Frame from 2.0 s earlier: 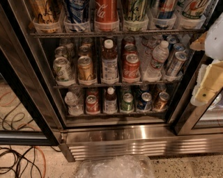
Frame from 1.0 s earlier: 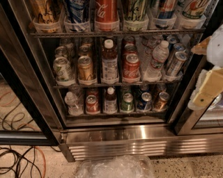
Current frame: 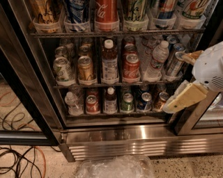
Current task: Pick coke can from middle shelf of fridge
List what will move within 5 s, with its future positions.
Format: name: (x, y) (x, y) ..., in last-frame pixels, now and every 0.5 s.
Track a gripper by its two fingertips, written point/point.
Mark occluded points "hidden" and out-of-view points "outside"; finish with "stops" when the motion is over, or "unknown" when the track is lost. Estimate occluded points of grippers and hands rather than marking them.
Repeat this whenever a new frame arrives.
robot gripper with yellow fingers: (164, 110)/(182, 57) (158, 111)/(180, 62) (152, 113)/(177, 67) (145, 114)/(174, 72) (137, 116)/(169, 80) (132, 118)/(167, 86) (125, 117)/(160, 83) (126, 119)/(159, 85) (125, 120)/(158, 86) (125, 121)/(156, 88) (122, 118)/(155, 87)

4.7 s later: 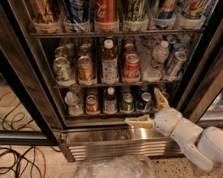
robot gripper with yellow fingers: (125, 121)/(156, 89) (121, 116)/(154, 86) (117, 111)/(153, 83) (116, 105)/(153, 80) (119, 100)/(157, 77) (123, 96)/(155, 77) (127, 92)/(153, 76) (131, 88)/(151, 76) (131, 88)/(151, 76) (131, 88)/(151, 76) (129, 88)/(148, 76)

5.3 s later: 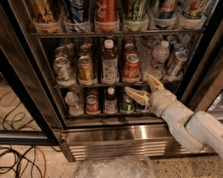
robot gripper with yellow fingers: (125, 88)/(147, 74) (122, 85)/(143, 73) (121, 82)/(141, 71) (120, 79)/(140, 69) (118, 75)/(139, 66) (119, 72)/(140, 64) (120, 70)/(140, 64) (121, 68)/(142, 63) stops

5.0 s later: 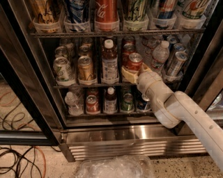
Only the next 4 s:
red Coca-Cola can: (133, 66) (133, 63) (133, 61) (135, 60) (137, 63) (136, 69) (136, 75) (138, 82) (140, 89)
robot gripper with yellow fingers: (122, 67)/(142, 63) (122, 64)/(143, 60) (122, 61)/(143, 58) (123, 60)/(145, 57) (124, 63)/(147, 59) (123, 72)/(147, 66) (123, 81)/(146, 72) (124, 89)/(149, 78) (125, 97)/(151, 83)

